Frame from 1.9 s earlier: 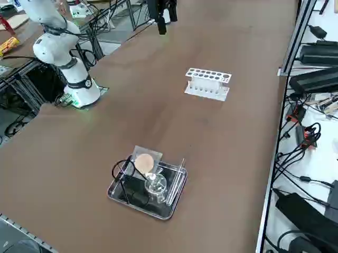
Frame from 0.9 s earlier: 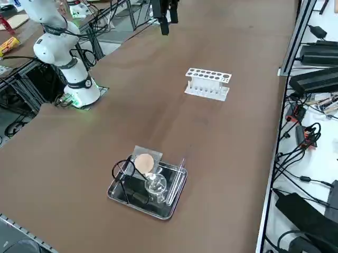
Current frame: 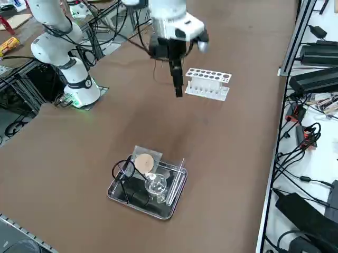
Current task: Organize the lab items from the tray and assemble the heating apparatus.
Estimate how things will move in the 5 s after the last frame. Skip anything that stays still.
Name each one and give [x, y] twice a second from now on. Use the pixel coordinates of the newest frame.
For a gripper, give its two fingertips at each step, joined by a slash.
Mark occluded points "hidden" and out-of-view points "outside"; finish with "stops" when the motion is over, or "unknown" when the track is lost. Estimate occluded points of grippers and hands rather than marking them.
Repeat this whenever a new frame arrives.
gripper: [179, 96]/[176, 80] [191, 118]/[178, 104] [190, 139]/[173, 128] [189, 148]/[172, 136] [191, 149]/[172, 141] [195, 157]/[175, 150] [194, 161]/[176, 156] [191, 164]/[175, 159] [190, 164]/[176, 160] [187, 164]/[179, 162] [186, 164]/[181, 162]

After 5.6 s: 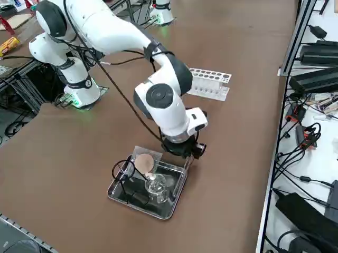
clear glass test tube: [182, 176] [199, 142] [216, 108] [233, 74] [231, 73] [230, 72] [228, 71] [227, 72] [227, 73] stops
gripper: [196, 156]/[191, 155] [212, 127]/[207, 125] [229, 81]/[223, 80] [246, 53]/[241, 51] [249, 40]/[244, 38] [243, 35]/[238, 34] [241, 36]/[237, 34] [240, 38]/[235, 37] [239, 40]/[234, 39] stops

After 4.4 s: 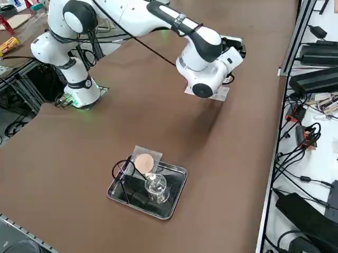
clear glass test tube: [227, 73] [226, 74] [225, 75] [224, 76] stops
gripper: [239, 40]/[234, 39] [238, 40]/[233, 40] [236, 42]/[231, 41] [235, 43]/[231, 42] [234, 44]/[229, 44] [233, 46]/[227, 45] [237, 48]/[223, 46] [239, 55]/[220, 50] [230, 70]/[211, 59] [203, 94]/[189, 78] [177, 122]/[169, 101]

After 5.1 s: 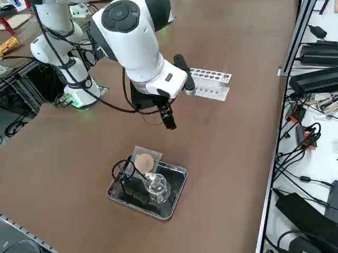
gripper: [173, 127]/[166, 106] [163, 142]/[164, 120] [156, 164]/[164, 142] [153, 180]/[160, 159] [150, 190]/[155, 169] [149, 193]/[154, 173] [150, 191]/[154, 174] [151, 189]/[155, 173] [151, 188]/[155, 174] [151, 187]/[154, 175] [152, 185]/[154, 177]

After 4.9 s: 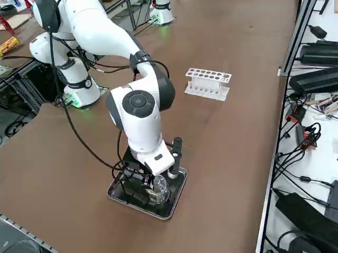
glass alcohol lamp: [156, 184] [167, 161] [178, 138] [186, 121] [182, 118] [180, 116] stops
gripper: [152, 186]/[154, 176] [153, 182]/[155, 175] [177, 156]/[178, 149] [184, 112]/[186, 107] [181, 108]/[183, 103] [177, 113]/[180, 109] [176, 114]/[180, 107] [172, 111]/[179, 98] [157, 126]/[166, 113] [140, 151]/[153, 139] [126, 161]/[145, 152]

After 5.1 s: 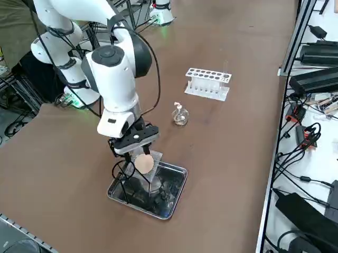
black metal tripod stand: [129, 178] [129, 178] [129, 178] [129, 178] [129, 178] [129, 176] [130, 171] [130, 166] [139, 149] [156, 120] [173, 92]
gripper: [128, 161]/[147, 153] [127, 165]/[146, 159] [128, 168]/[145, 164] [127, 171]/[144, 168] [128, 171]/[142, 168] [130, 171]/[141, 169] [134, 171]/[137, 170] [137, 165]/[139, 164] [149, 136]/[151, 136] [175, 90]/[177, 89] [180, 84]/[182, 83]

